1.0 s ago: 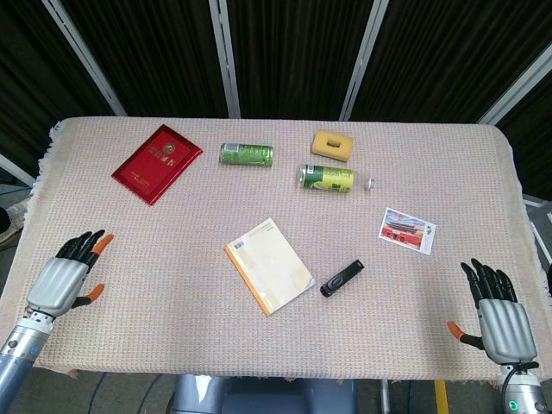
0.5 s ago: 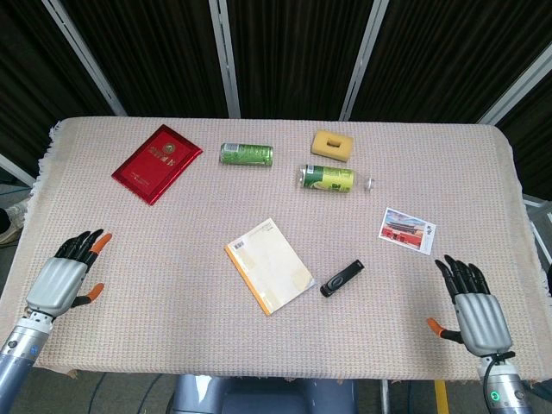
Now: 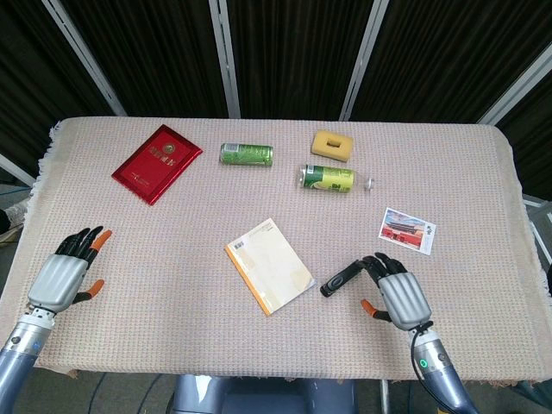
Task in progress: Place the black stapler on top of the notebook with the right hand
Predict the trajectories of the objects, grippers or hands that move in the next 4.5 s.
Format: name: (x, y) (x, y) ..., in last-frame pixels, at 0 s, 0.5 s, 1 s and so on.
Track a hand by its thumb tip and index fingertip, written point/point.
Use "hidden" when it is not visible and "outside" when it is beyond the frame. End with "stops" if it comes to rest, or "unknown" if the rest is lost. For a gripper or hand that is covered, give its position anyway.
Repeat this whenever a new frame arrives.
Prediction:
black stapler: (342, 279) (342, 279) (343, 281) (345, 280) (337, 275) (304, 273) (280, 275) (274, 271) stops
right robot hand: (362, 301)/(358, 262) (341, 292)/(335, 258) (338, 291)/(336, 269) (337, 287)/(339, 271) (328, 281)/(330, 265) (295, 279)/(297, 264) (271, 280)/(273, 266) (266, 278)/(267, 262) (272, 278)/(264, 235) (344, 275)/(343, 220)

